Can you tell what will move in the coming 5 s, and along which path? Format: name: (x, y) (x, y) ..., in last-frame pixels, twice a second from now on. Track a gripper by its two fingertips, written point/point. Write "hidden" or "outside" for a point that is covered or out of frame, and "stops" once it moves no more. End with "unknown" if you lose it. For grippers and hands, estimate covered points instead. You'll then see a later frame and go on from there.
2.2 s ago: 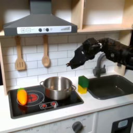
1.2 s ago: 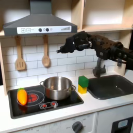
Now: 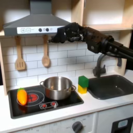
gripper: (52, 39)/(52, 39) (50, 34)/(50, 34) (46, 32)/(46, 32) (42, 32)/(42, 32) (42, 33)/(42, 33) (43, 33)/(43, 33) (43, 33)/(43, 33) (43, 34)/(43, 34) (52, 42)/(52, 42) (60, 57)/(60, 57) (66, 70)/(66, 70)

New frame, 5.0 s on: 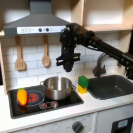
gripper: (66, 70)/(66, 70) (72, 76)/(72, 76) (78, 79)/(78, 79) (76, 78)/(82, 77) (73, 78)/(84, 77) (70, 79)/(81, 78) (63, 82)/(74, 81) (57, 82)/(67, 81) (53, 83)/(63, 82) (51, 85)/(61, 84) (51, 85)/(60, 84)

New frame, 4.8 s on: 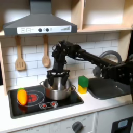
steel pot: (58, 88) (58, 88) (58, 88) (55, 89) (52, 90) (49, 91) (47, 91) stops
gripper: (51, 85)/(61, 84) (50, 86)/(60, 84) (49, 86)/(59, 85) (46, 88)/(55, 87) (42, 90)/(52, 88) (35, 90)/(45, 88) (34, 89)/(44, 87) (40, 84)/(51, 82) (44, 78)/(54, 77) (47, 73)/(58, 72) (55, 71)/(66, 70)

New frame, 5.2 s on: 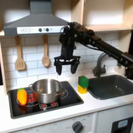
gripper: (59, 73)/(71, 72) (76, 78)/(87, 77) (87, 82)/(99, 81) (89, 83)/(101, 82) (89, 83)/(102, 82) (89, 83)/(101, 82) (89, 89)/(102, 87) (107, 92)/(120, 90) (125, 102)/outside (125, 111)/outside (125, 113)/outside

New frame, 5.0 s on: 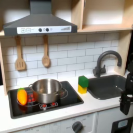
gripper: (125, 113)/outside (125, 112)/outside (123, 108)/outside (124, 102)/outside (127, 98)/outside (129, 94)/outside outside outside (130, 88)/outside (124, 85)/outside (112, 83)/(123, 83)

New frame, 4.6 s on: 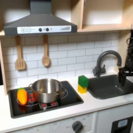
white microwave door: hidden hidden (122, 17) (120, 16) (121, 16) (121, 17) (120, 16) (117, 16) (115, 16) (113, 15) (111, 15)
gripper: (122, 85)/outside (110, 83)/(120, 82) (100, 83)/(110, 82) (95, 81)/(105, 80) (103, 79)/(113, 78) (107, 80)/(118, 79) (106, 79)/(117, 78) (98, 77)/(108, 76) (89, 75)/(99, 74) (84, 73)/(93, 72) (83, 72)/(93, 71)

